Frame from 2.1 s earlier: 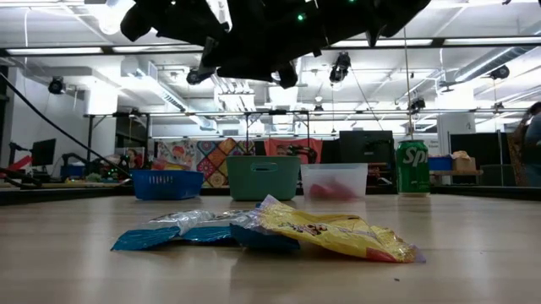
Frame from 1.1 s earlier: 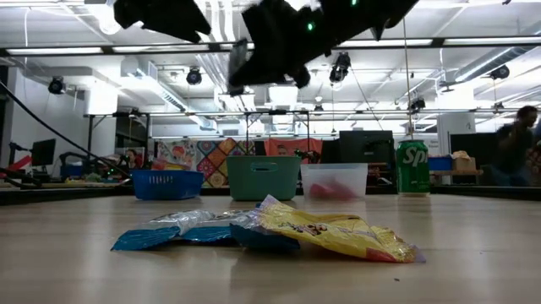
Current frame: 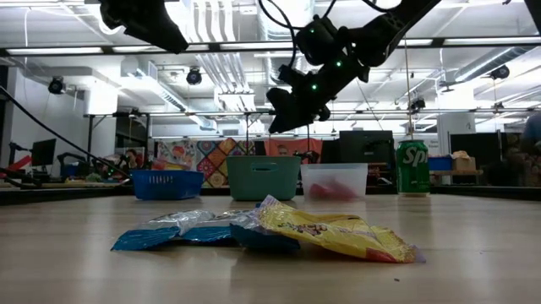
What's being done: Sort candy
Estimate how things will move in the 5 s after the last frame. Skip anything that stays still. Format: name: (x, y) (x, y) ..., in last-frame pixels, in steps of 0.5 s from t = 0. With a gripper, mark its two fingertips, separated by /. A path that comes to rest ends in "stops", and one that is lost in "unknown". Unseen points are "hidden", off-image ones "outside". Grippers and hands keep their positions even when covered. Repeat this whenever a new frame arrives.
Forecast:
red candy packet: hidden hidden hidden hidden hidden hidden hidden hidden (354, 107) (341, 133) (331, 172)
robot's left gripper: (178, 51)/(185, 48) (164, 83)/(162, 79) (186, 94)/(178, 83) (196, 115)/(188, 108) (207, 111)/(199, 108) (211, 108)/(203, 107) (215, 104)/(207, 103) (216, 104)/(208, 103) (216, 100)/(210, 99) (207, 55)/(204, 47) (188, 44)/(186, 36)
robot's right gripper: (272, 130)/(279, 130) (285, 89)/(290, 95) (314, 48)/(313, 63) (402, 67)/(401, 86) outside outside outside outside (383, 88)/(383, 88) (341, 123)/(341, 123) (331, 152)/(333, 152)

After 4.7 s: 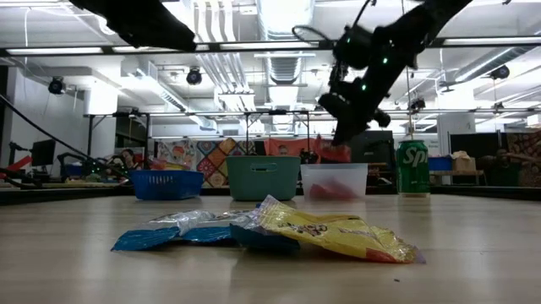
red candy packet: (332, 150) (330, 186) stops
silver and blue candy bar: (166, 229) (166, 229) (166, 229) (166, 229) (166, 229) (158, 227) (151, 225) (153, 211) (192, 149) (231, 88) (254, 115)
robot's left gripper: (195, 47)/(193, 40) (186, 51)/(184, 43) (170, 83)/(170, 70) (151, 126)/(160, 105) (168, 168)/(187, 158) (171, 195)/(201, 195) (165, 222)/(190, 228) (155, 203)/(162, 205) (175, 104)/(175, 104) (229, 62)/(229, 62) (262, 112)/(262, 112)
robot's right gripper: (336, 142)/(336, 142) (326, 152)/(330, 152) (314, 116)/(318, 120) (327, 90)/(328, 97) (346, 74)/(344, 83) (361, 83)/(359, 91) (381, 86)/(377, 94) (386, 84)/(380, 92) (387, 86)/(381, 94) (386, 90)/(380, 97) (368, 101)/(365, 105)

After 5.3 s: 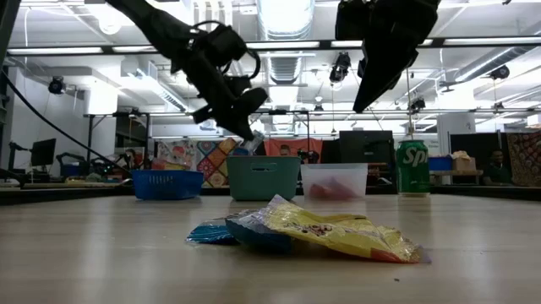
yellow candy packet: (342, 232) (342, 232) (342, 232) (342, 232) (349, 233) (371, 231) (402, 220) (433, 209) (427, 206) (406, 207) (376, 207)
robot's left gripper: (249, 136)/(249, 136) (245, 138)/(251, 137) (248, 108)/(253, 104) (199, 54)/(194, 44) (166, 29)/(154, 13) (146, 12)/outside (153, 18)/outside (154, 18)/(140, 0) (155, 18)/(140, 0) (156, 25)/(141, 10) (173, 40)/(160, 26)
robot's right gripper: (358, 107)/(357, 110) (344, 100)/(345, 105) (338, 93)/(343, 102) (346, 117)/(353, 126) (319, 175)/(325, 181) (385, 217)/(388, 217) (387, 139)/(398, 143) (372, 181)/(396, 178) (384, 218)/(401, 212) (384, 204)/(384, 204) (291, 131)/(291, 131)

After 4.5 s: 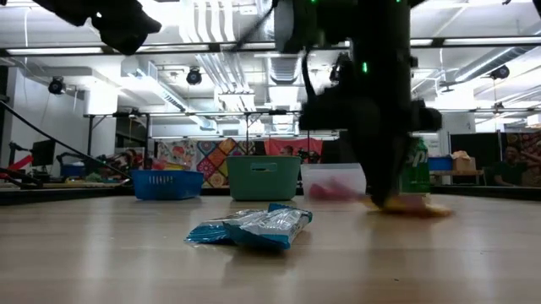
yellow candy packet: (406, 207) (376, 207) (353, 208) (353, 208) (350, 207) (341, 205) (324, 171) (303, 115) (282, 66) (262, 49) (223, 72)
robot's left gripper: (156, 25)/(141, 10) (173, 40)/(160, 26) (183, 60)/(166, 45) (232, 67)/(222, 57) (255, 67)/(252, 59) (258, 70)/(256, 63) (258, 71)/(255, 64) (257, 75)/(253, 67) (257, 73)/(247, 59) (253, 63)/(253, 62) (211, 72)/(211, 72)
robot's right gripper: (384, 204)/(384, 204) (291, 131)/(291, 131) (301, 151)/(301, 151) (377, 160)/(377, 160) (386, 199)/(378, 194) (369, 219)/(366, 205) (359, 230)/(359, 224) (336, 175)/(336, 175) (297, 64)/(297, 65) (286, 52)/(286, 62) (313, 46)/(318, 67)

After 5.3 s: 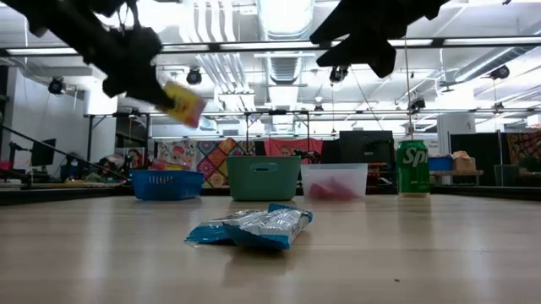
yellow candy packet: (182, 104) (171, 149) (173, 161) (173, 170) stops
silver and blue candy bar: (269, 227) (269, 227) (269, 227) (269, 227) (269, 227) (269, 227) (269, 227) (262, 223) (254, 219) (251, 178) (257, 121)
silver and blue candy bar: (230, 228) (230, 228) (230, 228) (230, 228) (230, 228) (230, 228) (230, 228) (226, 227) (220, 225) stops
robot's left gripper: (173, 104)/(173, 104) (157, 147)/(157, 147) (163, 157)/(164, 156) (156, 157)/(163, 155) (156, 130)/(162, 125) (169, 91)/(172, 82) (169, 76)/(169, 65) (185, 86)/(186, 75) (189, 81)/(190, 69) (187, 83)/(188, 71) (187, 87)/(188, 76)
robot's right gripper: (312, 45)/(317, 63) (310, 70)/(316, 86) (310, 73)/(316, 88) (309, 73)/(316, 89) (303, 80)/(313, 99) (272, 119)/(269, 128) (286, 187)/(279, 187) (286, 182)/(264, 173) (281, 246)/(260, 237) (277, 212)/(276, 212) (261, 103)/(261, 103)

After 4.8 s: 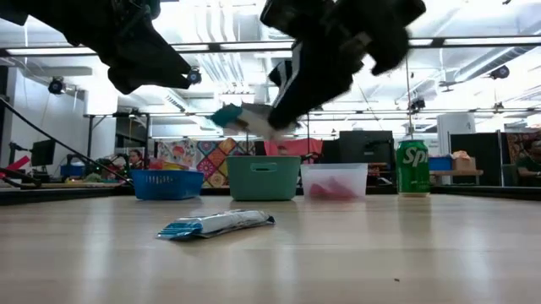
silver and blue candy bar: (217, 225) (217, 225) (217, 225) (217, 225) (220, 210) (226, 175) (232, 139) (227, 112) (214, 90) (202, 68) (242, 108)
robot's left gripper: (187, 84)/(188, 72) (186, 88)/(187, 78) (189, 84)/(190, 73) (199, 107)/(197, 96) (201, 164)/(192, 156) (214, 231)/(221, 246) (208, 225)/(208, 228) (203, 84)/(203, 84) (201, 57)/(200, 57) (193, 46)/(192, 46) (172, 58)/(169, 58)
robot's right gripper: (267, 128)/(266, 128) (269, 115)/(270, 115) (265, 136)/(272, 137) (261, 107)/(269, 114) (285, 90)/(292, 99) (301, 76)/(307, 87) (287, 89)/(294, 100) (263, 17)/(265, 37) (224, 23)/(229, 39) (207, 39)/(207, 40) (244, 101)/(245, 101)

